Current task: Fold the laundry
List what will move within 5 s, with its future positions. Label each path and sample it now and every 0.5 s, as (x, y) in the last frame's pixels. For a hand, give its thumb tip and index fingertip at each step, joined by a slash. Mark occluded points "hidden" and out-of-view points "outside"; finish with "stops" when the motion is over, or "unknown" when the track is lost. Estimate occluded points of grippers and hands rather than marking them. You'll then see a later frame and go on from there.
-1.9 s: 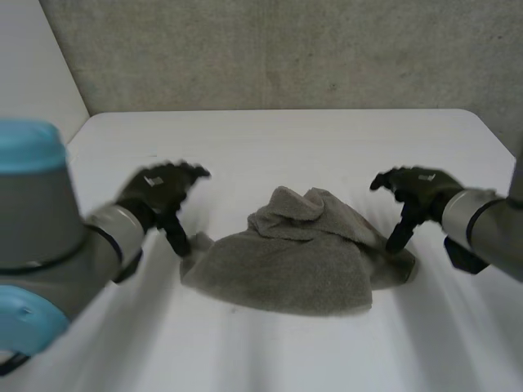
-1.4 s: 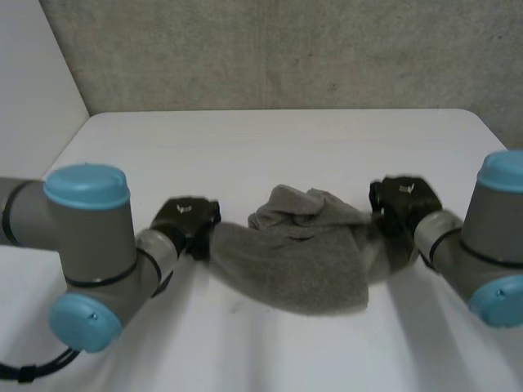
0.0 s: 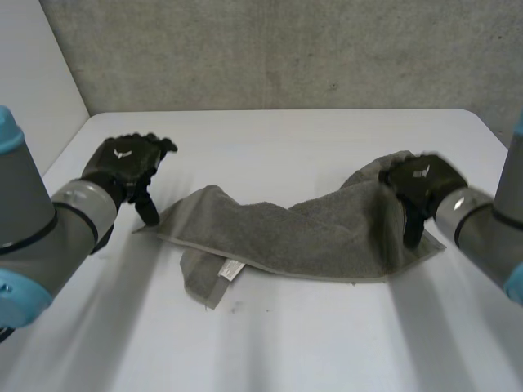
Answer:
gray towel: (302, 232) (301, 230) (297, 227) (292, 222) (288, 218) (287, 215) (287, 211) (286, 207) (285, 204) (287, 209) (287, 137)
left hand: (153, 222)/(176, 149) (147, 247)/(170, 187) (152, 247)/(171, 200) (164, 230)/(177, 197) (172, 213)/(181, 192) (163, 198)/(174, 179) (153, 182)/(168, 166) (145, 167)/(161, 151) (142, 160)/(156, 144) (133, 195)/(148, 179) outside
right hand: (410, 244)/(382, 178) (407, 258)/(384, 214) (406, 243)/(388, 213) (406, 210)/(393, 187) (405, 188)/(395, 168) (401, 213)/(388, 182) (397, 239)/(380, 195) (387, 266)/(366, 211) (373, 266)/(355, 226) (419, 243)/(398, 215) outside

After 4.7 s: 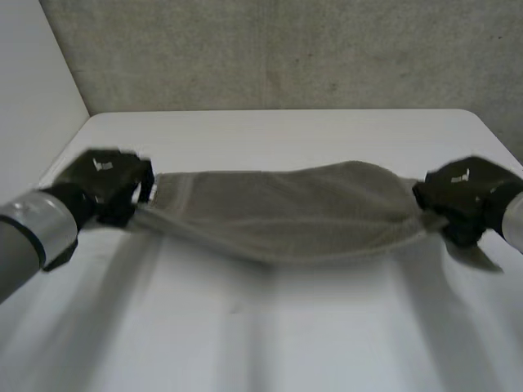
gray towel: (288, 212) (286, 87) (285, 75) (284, 138) (282, 201) (282, 200) (285, 243) (290, 247) (294, 239) (299, 232) (331, 239)
left hand: (127, 219)/(143, 202) outside outside outside (123, 208)/(132, 190) (118, 231)/(131, 213) (107, 262)/(131, 238) (113, 256)/(139, 218) (124, 240)/(150, 186) (135, 225)/(161, 154) (136, 219)/(162, 142)
right hand: (449, 234)/(423, 207) outside outside outside (405, 264)/(395, 238) (432, 246)/(420, 228) (472, 247)/(450, 228) (479, 249)/(457, 226) (478, 248)/(457, 224) (476, 248)/(458, 221) (433, 178)/(413, 144)

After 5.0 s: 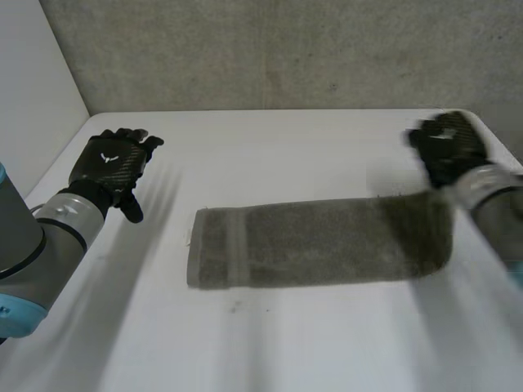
gray towel: (331, 239) (324, 236) (324, 236) (318, 237) (282, 239) (276, 241) (278, 242) (279, 242) (251, 237) (238, 244) (234, 251)
left hand: (136, 219)/(162, 142) (138, 225)/(163, 149) (142, 231)/(168, 154) (142, 233)/(168, 156) (140, 233)/(166, 155) (172, 252)/(199, 178) (213, 276)/(239, 207) (213, 254)/(242, 179) (167, 225)/(189, 142) (180, 251)/(198, 176) (199, 275)/(214, 206)
right hand: (433, 178)/(413, 144) (244, 289)/(201, 243) (340, 231)/(328, 194) (362, 199)/(356, 177) (257, 217)/(246, 194) (290, 244)/(277, 219) (364, 271)/(349, 244) (376, 269)/(365, 244) (271, 244)/(251, 213) (254, 258)/(232, 208) (260, 273)/(239, 210)

